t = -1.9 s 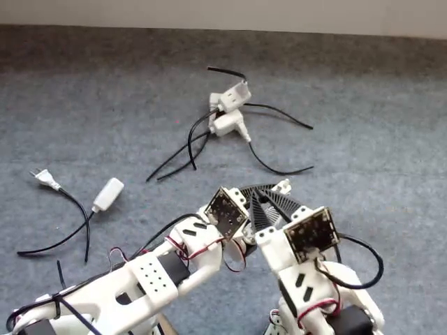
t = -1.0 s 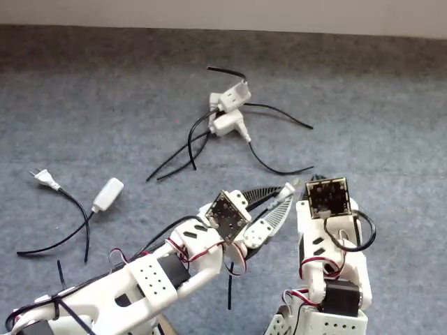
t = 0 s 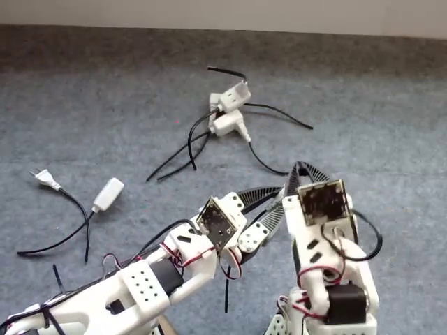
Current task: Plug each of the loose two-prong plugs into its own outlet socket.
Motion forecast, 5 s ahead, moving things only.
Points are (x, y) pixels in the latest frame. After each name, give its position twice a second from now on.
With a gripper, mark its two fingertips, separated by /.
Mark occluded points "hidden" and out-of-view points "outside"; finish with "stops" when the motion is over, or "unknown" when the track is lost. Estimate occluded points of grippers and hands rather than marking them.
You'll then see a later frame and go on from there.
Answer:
white two-prong plug with black cord: (281, 193) (281, 188) (281, 188) (281, 193) (272, 180) hidden hidden hidden hidden hidden hidden
left gripper: (283, 188)/(288, 194) (281, 182)/(288, 191) (281, 182)/(288, 191) (280, 188)/(288, 195) (269, 175)/(279, 182) (227, 174)/(237, 179) (177, 176)/(187, 179) (174, 186)/(183, 184) (180, 193)/(189, 188) (199, 205)/(207, 200) (207, 208)/(215, 203)
right gripper: (297, 163)/(302, 162) (323, 179)/(328, 178) (293, 162)/(298, 161) (305, 166)/(310, 165) (342, 161)/(347, 161) (343, 194)/(348, 194) (335, 237)/(339, 237) (331, 240)/(336, 241) stops

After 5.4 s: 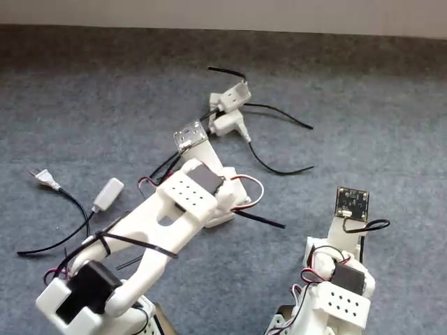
white multi-outlet socket with black cord: (215, 214) (210, 222) (202, 225) (191, 224) (184, 220) (193, 208) (200, 211) hidden (244, 210) (244, 210) (244, 203)
joined white socket and plug with black cords: (234, 97) (234, 97) (234, 97) (234, 97) (234, 97) (234, 97) (238, 96) (251, 99) (261, 105) stops
left gripper: (211, 209)/(219, 204) (208, 213)/(217, 210) (203, 215)/(211, 215) (193, 214)/(201, 218) (187, 211)/(194, 217) (194, 201)/(203, 206) (215, 203)/(223, 210) (227, 193)/(237, 203) (223, 187)/(239, 192) (226, 196)/(245, 190) (229, 199)/(245, 191)

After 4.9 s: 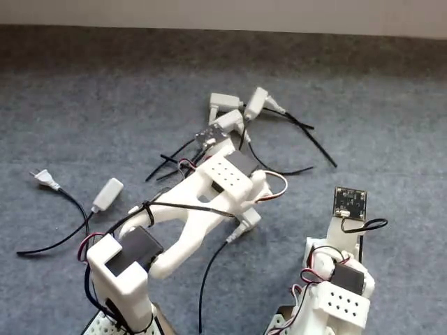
white two-prong plug with black cord: (238, 232) (231, 195) (224, 158) (224, 132) (220, 127) stops
white multi-outlet socket with black cord: (244, 210) (240, 175) (235, 140) (238, 117) stops
white single-outlet socket with black cord: (108, 195) (108, 195) (108, 195) (108, 195) (108, 195) hidden hidden (111, 197) (116, 198) (118, 197) (126, 197)
left gripper: (230, 206)/(246, 198) (227, 171)/(243, 163) (223, 137)/(240, 128) (227, 112)/(246, 108) (208, 92)/(244, 90) (132, 91)/(172, 89) (99, 142)/(136, 148) (92, 186)/(120, 204) (100, 193)/(118, 221) (107, 192)/(122, 217) (116, 191)/(129, 214)

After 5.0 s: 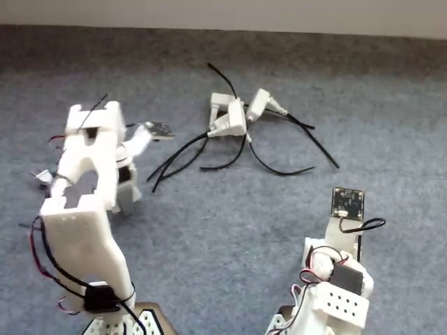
white single-outlet socket with black cord: (126, 197) hidden (244, 220) (232, 204) (219, 191) (208, 187) (198, 182) (197, 182) (200, 182) (206, 181) (214, 178)
left gripper: (116, 191)/(129, 214) (188, 211)/(193, 234) (233, 216)/(241, 239) (224, 197)/(239, 216) (208, 183)/(227, 196) (195, 175)/(216, 184) (181, 168)/(205, 173) (182, 173)/(211, 176) (186, 181)/(221, 183) (195, 185)/(239, 187) (205, 182)/(254, 184)
right gripper: (330, 240)/(335, 241) (335, 241)/(339, 241) (361, 251)/(366, 254) (368, 255)/(372, 258) (367, 254)/(371, 257) (366, 253)/(370, 256) (365, 252)/(369, 255) (363, 251)/(368, 254) (362, 250)/(366, 252) (360, 248)/(364, 250) (358, 247)/(362, 249)

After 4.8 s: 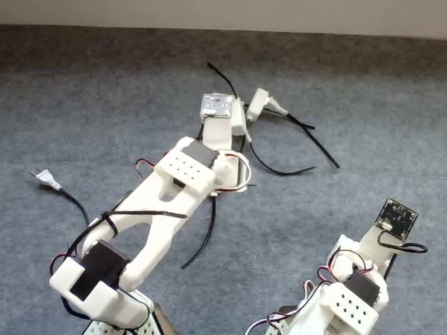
white single-outlet socket with black cord: (214, 179) (214, 177) (213, 175) (212, 175) (212, 175) (225, 188) (248, 210) (255, 214) stops
left gripper: (205, 183)/(255, 185) (204, 181)/(253, 184) (203, 179)/(251, 182) (202, 177)/(244, 180) (202, 176)/(231, 178) (215, 185)/(237, 190) (239, 201)/(263, 210) (205, 175)/(235, 181) (141, 142)/(179, 139) (129, 147)/(167, 139) (126, 151)/(164, 141)
right gripper: (358, 247)/(362, 249) (358, 247)/(362, 249) (358, 247)/(362, 249) (358, 246)/(362, 248) (358, 246)/(362, 248) (358, 247)/(363, 249) (361, 249)/(366, 251) (332, 226)/(337, 227) (278, 195)/(284, 195) (261, 205)/(266, 205) (278, 216)/(283, 215)

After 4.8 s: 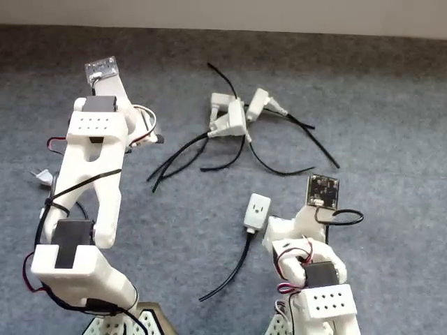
white single-outlet socket with black cord: (256, 213) (256, 213) (258, 211) (260, 209) (254, 208) (251, 209) (267, 211) (285, 227) (292, 254) (296, 259) (296, 258)
right gripper: (275, 222)/(280, 221) (283, 206)/(288, 205) (281, 209)/(287, 209) (278, 212)/(286, 213) (279, 211)/(290, 213) (249, 212)/(266, 213) (257, 215)/(282, 217) (279, 221)/(315, 228) (294, 237)/(340, 245) (294, 251)/(341, 258) (286, 264)/(333, 265)

